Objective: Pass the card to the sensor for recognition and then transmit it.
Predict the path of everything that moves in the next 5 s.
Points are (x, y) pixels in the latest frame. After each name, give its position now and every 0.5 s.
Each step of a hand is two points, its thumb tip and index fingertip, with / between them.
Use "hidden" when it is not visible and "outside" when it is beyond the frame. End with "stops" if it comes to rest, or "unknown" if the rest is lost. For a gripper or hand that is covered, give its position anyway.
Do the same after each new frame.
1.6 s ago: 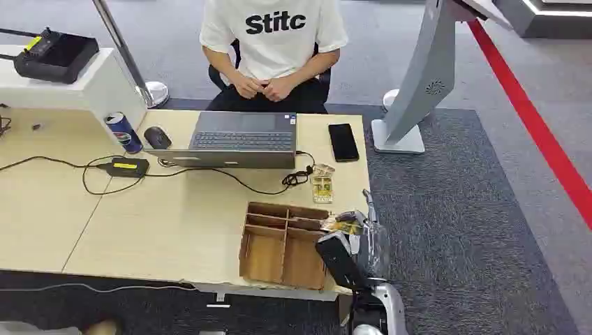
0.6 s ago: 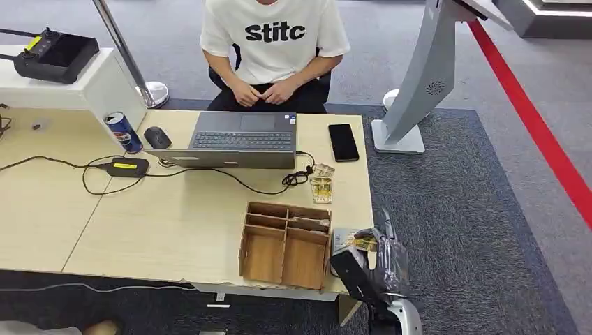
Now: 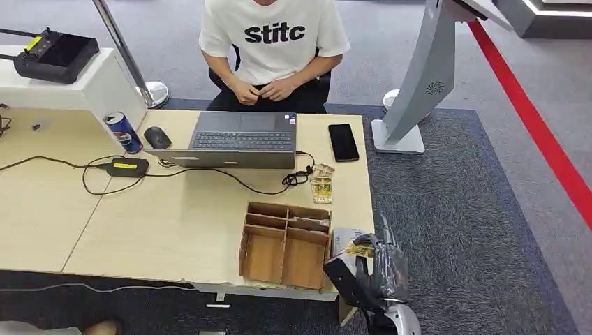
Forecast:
yellow printed card: (361, 248) (362, 258) (364, 266) (364, 265) (364, 254) (349, 233) (326, 208) (303, 183) (287, 173) (277, 172) (286, 149)
robot hand: (363, 252)/(355, 242) (365, 261)/(358, 251) (368, 270)/(360, 259) (370, 269)/(362, 259) (368, 259)/(361, 248) (353, 238)/(346, 226) (330, 214)/(322, 201) (307, 189)/(299, 175) (292, 180)/(283, 164) (282, 180)/(272, 163) (267, 184)/(273, 149)
human hand on the left: (260, 92)/(254, 100) (260, 92)/(255, 100) (261, 93)/(255, 100) (261, 93)/(255, 100) (261, 93)/(255, 100) (267, 104)/(260, 112) (276, 124)/(267, 133) (286, 144)/(275, 153) (284, 150)/(273, 160) (275, 148)/(265, 157) (282, 129)/(274, 136)
human hand on the right: (261, 90)/(264, 97) (261, 91)/(264, 98) (262, 92)/(265, 98) (262, 92)/(265, 98) (262, 92)/(265, 98) (265, 93)/(268, 100) (272, 95)/(274, 103) (278, 96)/(280, 106) (279, 98)/(280, 108) (277, 100)/(277, 109) (275, 100)/(274, 110)

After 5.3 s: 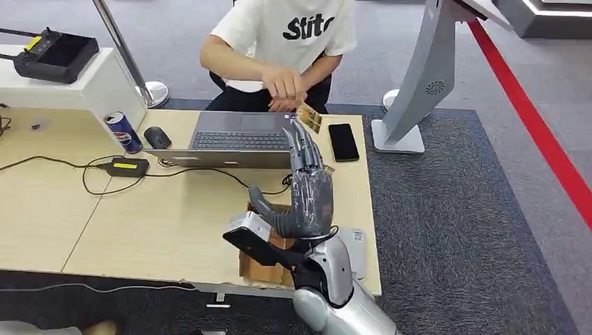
yellow printed card: (309, 117) hidden hidden hidden (325, 167) stops
robot hand: (253, 190)/(284, 129) (256, 194)/(287, 130) (265, 205)/(290, 143) (273, 215)/(293, 156) (281, 225)/(296, 168) (281, 231)/(291, 175) (277, 239)/(285, 181) (277, 243)/(284, 186) (279, 246)/(285, 192) (281, 249)/(286, 197) (280, 250)/(286, 198)
human hand on the left: (301, 101)/(296, 106) (326, 167)/(332, 171) (322, 166)/(330, 170) (318, 166)/(328, 168) (315, 166)/(327, 167) (293, 114)/(295, 117) (271, 84)/(266, 90) (267, 88)/(262, 95) (269, 89)/(264, 97) stops
human hand on the right: (273, 100)/(271, 109) (275, 102)/(273, 110) (275, 100)/(274, 109) (276, 99)/(274, 109) (277, 98)/(275, 108) (284, 98)/(274, 104) (275, 92)/(268, 98) (267, 88)/(265, 97) stops

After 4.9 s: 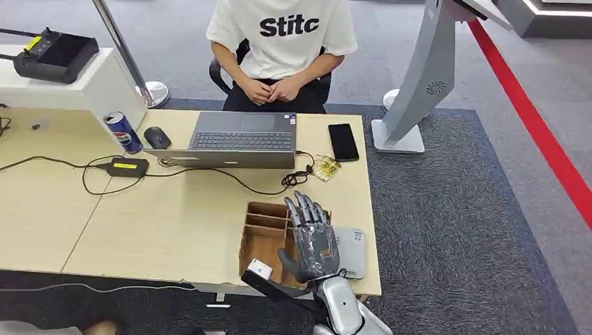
robot hand: (280, 250)/(286, 198) (281, 249)/(286, 198) (283, 244)/(284, 203) (283, 242)/(286, 207) (287, 240)/(290, 209) (296, 238)/(295, 213) (298, 236)/(294, 217) (299, 235)/(295, 219) (298, 235)/(295, 219) (301, 236)/(301, 218) (305, 236)/(306, 218)

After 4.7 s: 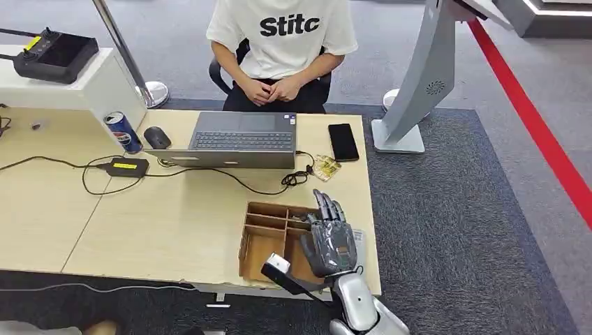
yellow printed card: hidden hidden hidden hidden hidden hidden (309, 224) (319, 220) (359, 207) (373, 195) (335, 183)
white paper strip: (309, 220) (309, 220) (309, 220) (309, 220) (309, 220) (308, 219) (308, 218) (307, 219) (304, 224) (302, 248) (306, 291)
robot hand: (303, 236)/(304, 218) (306, 236)/(307, 218) (308, 235)/(310, 218) (310, 235)/(311, 218) (311, 232)/(310, 219) (313, 230)/(309, 220) (314, 229)/(308, 220) (324, 227)/(320, 217) (370, 217)/(364, 205) (384, 205)/(379, 194) (347, 192)/(342, 181)

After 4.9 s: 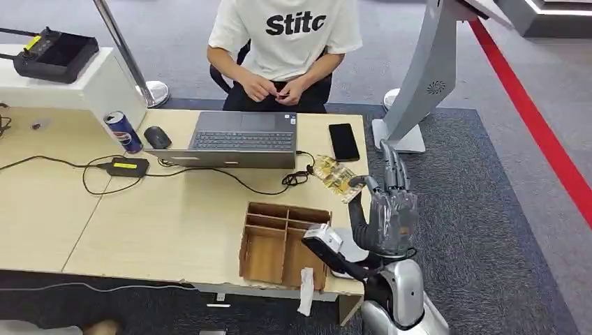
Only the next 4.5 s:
yellow printed card: (344, 184) (300, 181) (256, 177) (220, 176) (216, 165) (244, 89) hidden hidden hidden hidden
robot hand: (356, 193)/(351, 182) (313, 188)/(306, 178) (269, 183)/(262, 173) (234, 181)/(226, 170) (223, 178)/(219, 165) (219, 193)/(223, 141) (232, 206)/(241, 144) (249, 217)/(263, 155) (283, 223)/(309, 161) (298, 234)/(318, 170)
human hand on the left: (277, 91)/(269, 95) (264, 91)/(258, 98) (252, 91)/(247, 100) (241, 90)/(236, 101) (243, 91)/(238, 101) (249, 80)/(250, 90) (259, 81)/(259, 95) (271, 86)/(267, 104) stops
human hand on the right: (279, 93)/(278, 100) (259, 113)/(261, 123) (238, 133)/(245, 146) (215, 158)/(227, 165) (218, 146)/(224, 156) (250, 82)/(251, 91) (263, 76)/(262, 89) (268, 88)/(267, 105) (267, 87)/(263, 98) (266, 89)/(266, 96)

